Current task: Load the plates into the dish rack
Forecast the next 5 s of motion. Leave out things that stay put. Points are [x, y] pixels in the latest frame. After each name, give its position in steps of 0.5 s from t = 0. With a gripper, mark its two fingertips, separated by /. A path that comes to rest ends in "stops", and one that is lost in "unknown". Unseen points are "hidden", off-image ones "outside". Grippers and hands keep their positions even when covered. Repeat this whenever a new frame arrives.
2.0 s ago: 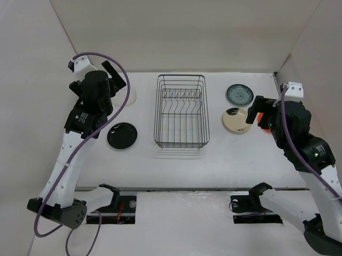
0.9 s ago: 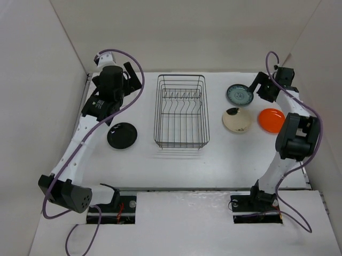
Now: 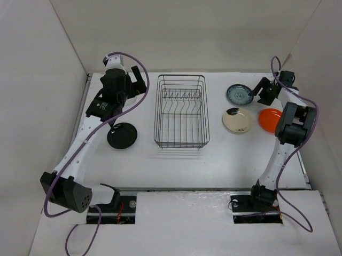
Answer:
blue patterned plate: [240, 95] [240, 95] [240, 95] [239, 94] [244, 56] [211, 81] [204, 84] [203, 87] [203, 89] [200, 93] [197, 100]
robot's left gripper: [123, 88]/[144, 82] [120, 87]/[140, 81] [116, 89]/[135, 81] [116, 90]/[135, 82] [114, 91]/[132, 82] [109, 91]/[127, 80] [103, 96]/[120, 84] stops
robot's right gripper: [249, 95]/[258, 101] [249, 97]/[254, 102] [250, 99]/[252, 101] [250, 99]/[250, 99] [258, 61]/[258, 61] [226, 82]/[226, 82] [217, 83]/[217, 83] [214, 86]/[214, 86] [214, 88]/[214, 88] [211, 91]/[211, 91] [201, 92]/[215, 92]

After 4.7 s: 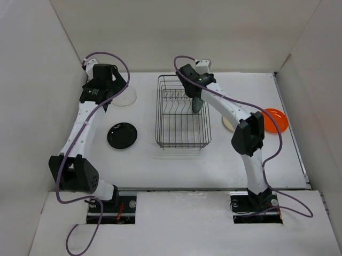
cream plate with dark patch: [237, 120] [237, 120] [237, 120] [237, 120] [236, 120] [237, 116] [234, 91] hidden [196, 85] [197, 89] [195, 93]
robot's left gripper: [104, 96]/[121, 84] [107, 95]/[124, 84] [116, 90]/[133, 80] [116, 88]/[133, 79] [115, 88]/[133, 79] [114, 87]/[132, 79] [113, 88]/[131, 79] [113, 89]/[130, 79] [107, 94]/[125, 83] stops
robot's right gripper: [206, 92]/[214, 92] [210, 96]/[228, 98] [244, 122]/[256, 131] [243, 126]/[253, 135] [245, 125]/[250, 129] [246, 125]/[247, 125] [259, 84]/[259, 84] [224, 86]/[225, 86] [210, 80]/[210, 80] [208, 85]/[209, 85] [205, 89]/[205, 89]

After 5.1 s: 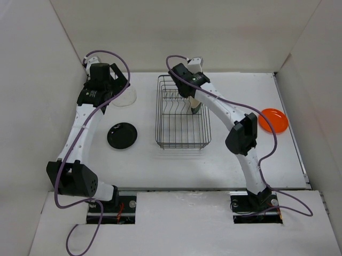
cream plate with dark patch: [195, 93] [192, 99] stops
orange plate: [273, 121] [273, 121] [273, 121] [273, 121] [273, 121] [273, 121] [273, 121] [273, 121] [271, 118] [270, 113] [255, 95]
robot's left gripper: [108, 93]/[125, 82] [108, 93]/[125, 82] [115, 91]/[132, 80] [117, 90]/[134, 81] [119, 89]/[136, 80] [117, 87]/[134, 78] [116, 86]/[133, 78] [115, 87]/[132, 78] stops
robot's right gripper: [203, 89]/[205, 89] [197, 89]/[208, 89] [266, 116]/[277, 127] [269, 124]/[275, 138] [273, 127]/[279, 140] [275, 125]/[281, 137] [278, 125]/[283, 135] [278, 127]/[282, 133] [279, 128]/[280, 131] [280, 123]/[280, 123] [267, 101]/[267, 101]

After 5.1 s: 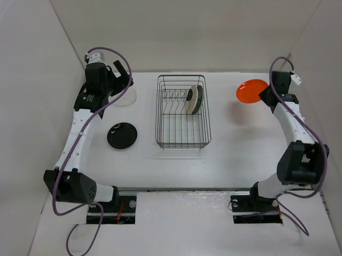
orange plate: [252, 91] [233, 63] [201, 70] [193, 83] [189, 87] [190, 87] [188, 91] [186, 99] stops
robot's left gripper: [113, 87]/[131, 78] [113, 88]/[131, 79] [104, 89]/[121, 79] [103, 91]/[120, 81] [103, 91]/[120, 81] [104, 91]/[121, 81] [104, 91]/[121, 81] [104, 91]/[121, 81] [100, 99]/[114, 88] [105, 108]/[115, 98] [110, 104]/[115, 100]
robot's right gripper: [266, 97]/[266, 97] [250, 65]/[250, 65] [209, 70]/[209, 70] [204, 78]/[204, 78] [199, 82]/[199, 82] [199, 82]/[199, 82] [196, 84]/[196, 84] [187, 88]/[194, 86] [188, 84]/[209, 79] [175, 102]/[194, 91] [179, 104]/[196, 92]

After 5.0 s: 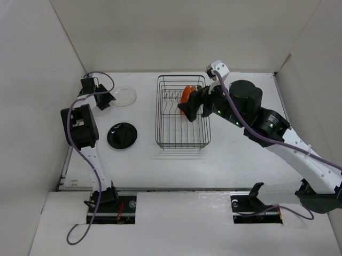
clear glass plate: [123, 96] [122, 94] [131, 76] [157, 66] [165, 75] [163, 77] [181, 83] [183, 88] [183, 93] [182, 99] [182, 100]
robot's left gripper: [110, 104]/[115, 99] [112, 101]/[113, 100] [117, 79]/[118, 79] [144, 72]/[144, 72] [150, 78]/[150, 78] [123, 82]/[142, 74] [103, 90]/[120, 79] [102, 91]/[120, 81] [103, 91]/[121, 81] [104, 92]/[121, 82] [95, 124]/[109, 110]
robot's right gripper: [178, 104]/[196, 92] [176, 107]/[193, 96] [186, 91]/[198, 83] [177, 73]/[188, 67] [172, 73]/[178, 71] [173, 71]/[174, 71] [189, 78]/[191, 78] [191, 81]/[193, 81] [190, 85]/[191, 85] [183, 86]/[194, 86] [190, 71]/[210, 70]

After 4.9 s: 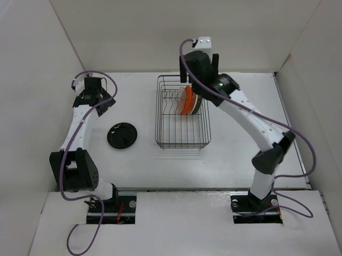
black plate: [122, 135] [122, 135] [122, 135] [124, 134] [124, 131] [132, 115] [141, 106] [152, 102] [165, 95] [178, 88] [179, 89]
robot's left gripper: [94, 118]/[109, 105] [105, 151]/[117, 135] [113, 154]/[120, 141] [115, 146]/[116, 143] [116, 142]/[116, 141] [110, 116]/[111, 115] [128, 110]/[129, 110] [130, 109]/[130, 109] [106, 116]/[121, 104] [103, 123]/[118, 111] [104, 123]/[118, 111]
robot's right gripper: [188, 71]/[208, 70] [181, 92]/[199, 86] [178, 96]/[195, 89] [177, 96]/[194, 88] [177, 94]/[194, 87] [173, 92]/[186, 84] [158, 93]/[167, 88] [150, 101]/[150, 101] [170, 72]/[172, 72] [188, 84]/[189, 84] [183, 85]/[184, 85]

